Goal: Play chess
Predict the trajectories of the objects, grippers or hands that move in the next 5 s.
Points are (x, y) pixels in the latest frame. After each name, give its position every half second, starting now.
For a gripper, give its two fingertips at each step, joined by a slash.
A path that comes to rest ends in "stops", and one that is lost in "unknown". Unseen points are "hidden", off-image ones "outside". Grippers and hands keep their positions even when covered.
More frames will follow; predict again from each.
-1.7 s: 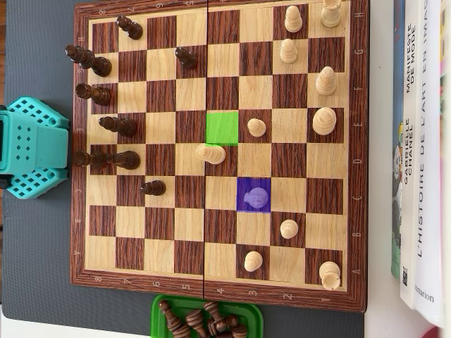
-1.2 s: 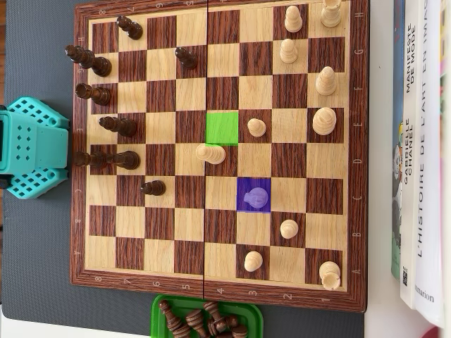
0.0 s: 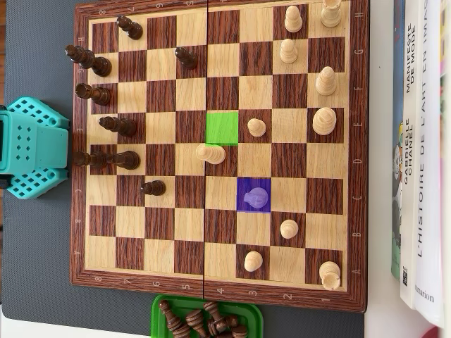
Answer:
gripper: outside outside outside outside outside outside outside (16, 101)/(6, 143) (154, 146)/(151, 172) (175, 172)/(171, 194) (240, 192)/(238, 216)

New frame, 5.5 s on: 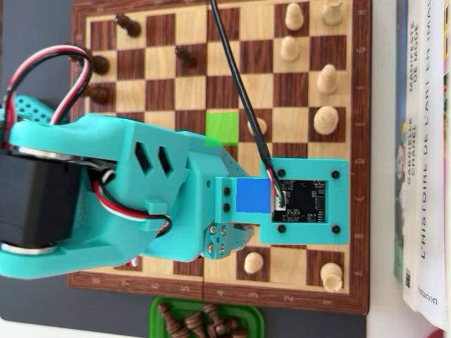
gripper: (254, 191)/(253, 212) (249, 187)/(248, 207) (249, 181)/(248, 199) (257, 183)/(256, 201) (257, 183)/(256, 201) (257, 183)/(256, 190) (257, 186)/(256, 189) (259, 187)/(259, 190) (240, 179)/(240, 182) (215, 133)/(215, 136) (190, 113)/(190, 116)

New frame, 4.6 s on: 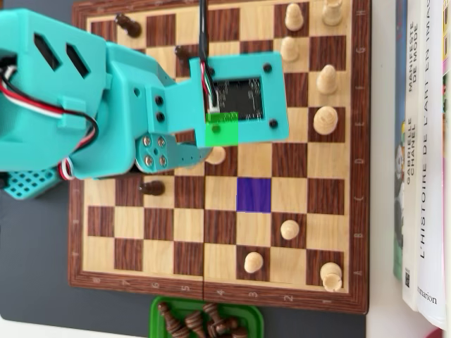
white knight chess piece: hidden (191, 112) (199, 112) (206, 114) (213, 116) (219, 118) stops
gripper: (210, 128)/(210, 131) (186, 107)/(187, 109) (196, 108)/(197, 111) (199, 112)/(199, 114) (211, 112)/(211, 115) (214, 111)/(214, 114) (213, 113)/(214, 116) (214, 113)/(214, 117) (214, 113)/(214, 119) (214, 109)/(215, 115) (217, 105)/(218, 113)

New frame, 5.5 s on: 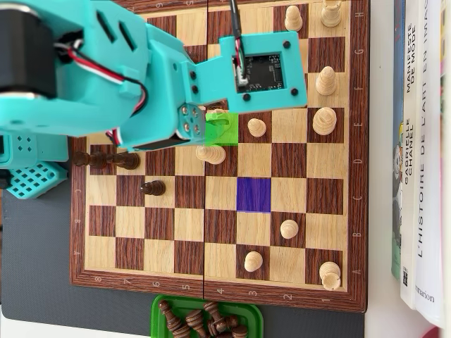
gripper: (219, 106)/(220, 113) (215, 96)/(216, 105) (192, 117)/(192, 128) (186, 119)/(185, 131) (101, 87)/(100, 103) outside outside outside outside outside outside

